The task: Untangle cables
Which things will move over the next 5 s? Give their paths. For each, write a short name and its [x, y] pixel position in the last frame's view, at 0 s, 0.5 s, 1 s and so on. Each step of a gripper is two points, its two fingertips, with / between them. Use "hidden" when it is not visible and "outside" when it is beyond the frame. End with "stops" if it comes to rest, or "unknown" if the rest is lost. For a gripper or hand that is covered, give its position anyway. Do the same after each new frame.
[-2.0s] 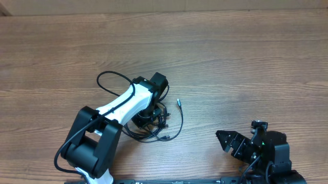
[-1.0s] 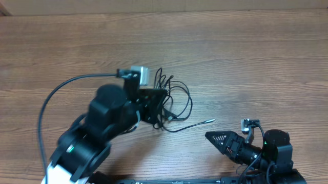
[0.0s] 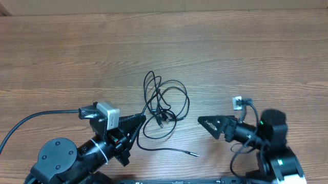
black cable with silver tip: [163, 123] [162, 123] [162, 123] [161, 121] [161, 118] [160, 115] [159, 116] [162, 126] [164, 130] [165, 130] [187, 82]
robot's left gripper: [144, 117]/[145, 117] [144, 115]/[145, 115] [144, 116]/[144, 116] [144, 119]/[144, 119] [131, 129]/[131, 129] [128, 129]/[128, 129] [133, 119]/[134, 119] [142, 119]/[142, 119] [146, 118]/[146, 118] [149, 118]/[151, 117] [125, 138]/[147, 126]
robot's right gripper: [199, 119]/[209, 118] [181, 121]/[190, 116] [163, 108]/[177, 98] [168, 103]/[169, 102] [185, 87]/[185, 87] [214, 91]/[214, 91] [188, 120]/[188, 120] [151, 139]/[151, 139] [149, 140]/[149, 139] [150, 138]/[150, 138] [183, 90]/[183, 90]

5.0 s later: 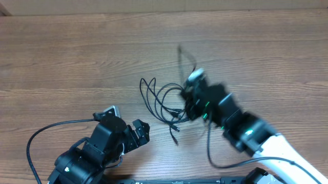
black cable with silver tip: [187, 82] [242, 62] [249, 74] hidden hidden hidden hidden [326, 118] hidden [326, 118] [326, 118]
black cable with slim plugs: [169, 104] [173, 99] stops
robot's left gripper: [125, 138]/[147, 126] [118, 136]/[141, 124] stops
robot's right gripper: [183, 90]/[183, 90] outside outside outside outside outside outside outside [265, 36]/[283, 53] [182, 78]/[204, 78] [158, 96]/[178, 91]

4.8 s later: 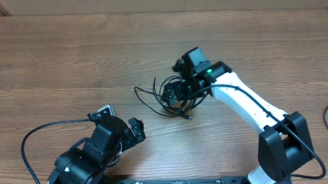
black cable with slim plugs: [174, 97] [174, 97] [174, 97] [174, 97] [189, 74] [211, 61] [262, 83] [287, 88] [260, 72] [231, 51] [220, 47]
black USB cable: [165, 99] [165, 99] [165, 99] [165, 99] [167, 88] [169, 79] [176, 78] [180, 77] stops
robot's right gripper: [163, 99]/[183, 94] [149, 97]/[169, 91] [150, 100]/[164, 96] [158, 100]/[158, 100] [178, 39]/[178, 39] [221, 1]/[221, 1] [293, 7]/[293, 7] outside [315, 28]/[315, 27] outside [240, 6]/[240, 6]

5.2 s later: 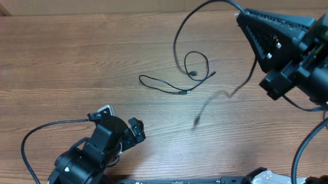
black cable with slim plugs: [220, 51] [213, 72] [258, 35] [305, 39] [302, 50] [293, 55] stops
robot's right gripper: [242, 15]/[242, 15] outside outside outside [298, 18]/[317, 27] [317, 45]/outside [312, 32]/outside [291, 55]/[316, 71] [239, 56]/[265, 66] [195, 64]/[221, 65] [191, 65]/[217, 65]

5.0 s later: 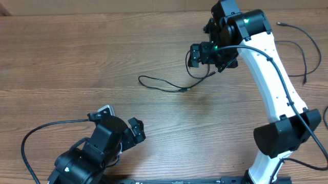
black USB cable: [180, 75] [180, 75] [182, 75] [185, 75] [218, 68] [237, 71] [236, 72] [234, 72] stops
robot's right gripper: [191, 65]/[217, 65] [178, 85]/[195, 78] [162, 89]/[170, 80] [175, 79]/[175, 79] [223, 59]/[223, 59] [238, 64]/[240, 65] [214, 80]/[236, 86] [219, 79]/[241, 86] [227, 72]/[249, 81] [239, 60]/[260, 72] [255, 66]/[268, 74]

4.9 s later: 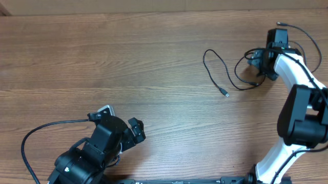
black USB cable: [234, 72] [230, 71] [223, 70] [216, 69] stops
robot's right gripper: [255, 63]/[269, 73] [255, 71]/[264, 76] [237, 64]/[247, 69] [255, 51]/[279, 62] [280, 91]/[314, 103] [278, 148]/[314, 156] [260, 142]/[291, 151] [252, 130]/[281, 133] [239, 112]/[264, 108] [227, 110]/[249, 102] [221, 112]/[244, 102]

